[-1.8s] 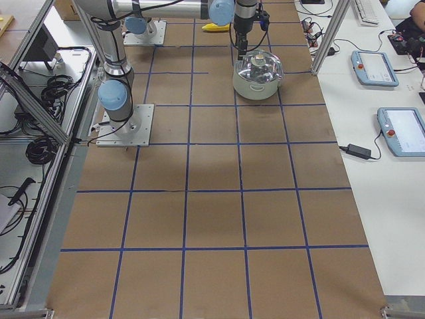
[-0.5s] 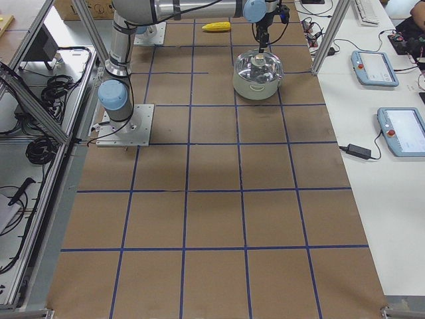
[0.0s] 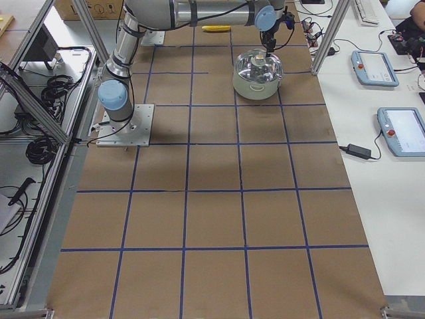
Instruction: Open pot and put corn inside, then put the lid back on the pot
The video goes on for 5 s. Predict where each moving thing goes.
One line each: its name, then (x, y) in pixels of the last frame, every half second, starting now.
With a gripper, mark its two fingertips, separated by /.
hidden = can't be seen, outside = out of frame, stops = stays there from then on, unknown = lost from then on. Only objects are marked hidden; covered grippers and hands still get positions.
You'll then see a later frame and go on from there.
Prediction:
glass pot lid: (258, 66) (258, 66) (258, 66) (258, 65) (258, 60) (257, 59) (252, 62) (249, 65) (248, 67) stops
robot's left gripper: outside outside outside outside outside outside outside (222, 5)/(222, 12) (223, 17)/(222, 24) (222, 22)/(221, 28) (225, 22)/(226, 26)
robot's right gripper: (264, 44)/(267, 56) (261, 48)/(265, 60) (259, 50)/(262, 61) (259, 53)/(262, 61) (261, 52)/(263, 58) (260, 42)/(262, 48) (256, 46)/(259, 53) (250, 55)/(253, 62) stops

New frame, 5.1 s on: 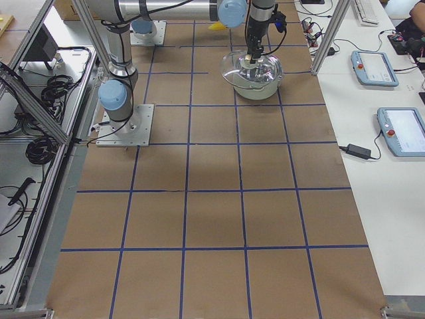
glass pot lid: (249, 68) (249, 68) (249, 68) (248, 68) (248, 68) (248, 67) (254, 59) (258, 54) (258, 57) (257, 59) (258, 62)
yellow corn cob: (222, 25) hidden hidden hidden (264, 61) (257, 76) stops
robot's left gripper: (228, 22)/(228, 26) (244, 19)/(244, 23) (264, 29)/(264, 32) (272, 47)/(273, 49) (270, 51)/(271, 56) (271, 38)/(272, 47) (267, 13)/(267, 22) outside outside outside outside
robot's right gripper: (250, 55)/(252, 63) (250, 55)/(252, 63) (250, 55)/(252, 63) (249, 55)/(252, 63) (249, 56)/(252, 63) (250, 55)/(252, 63) (253, 49)/(256, 56) (260, 39)/(263, 46) (261, 43)/(264, 49) (258, 48)/(262, 54) (259, 51)/(263, 57)

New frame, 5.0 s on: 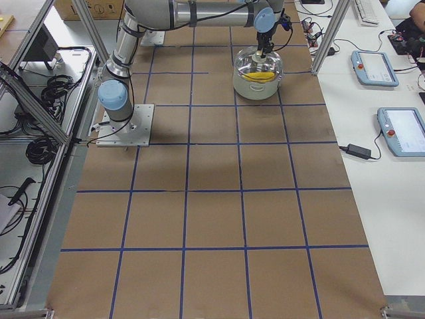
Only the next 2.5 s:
robot's right gripper: (259, 51)/(263, 57) (259, 54)/(262, 60) (261, 52)/(265, 59) (262, 47)/(268, 58) (259, 50)/(266, 62) (249, 58)/(254, 71)

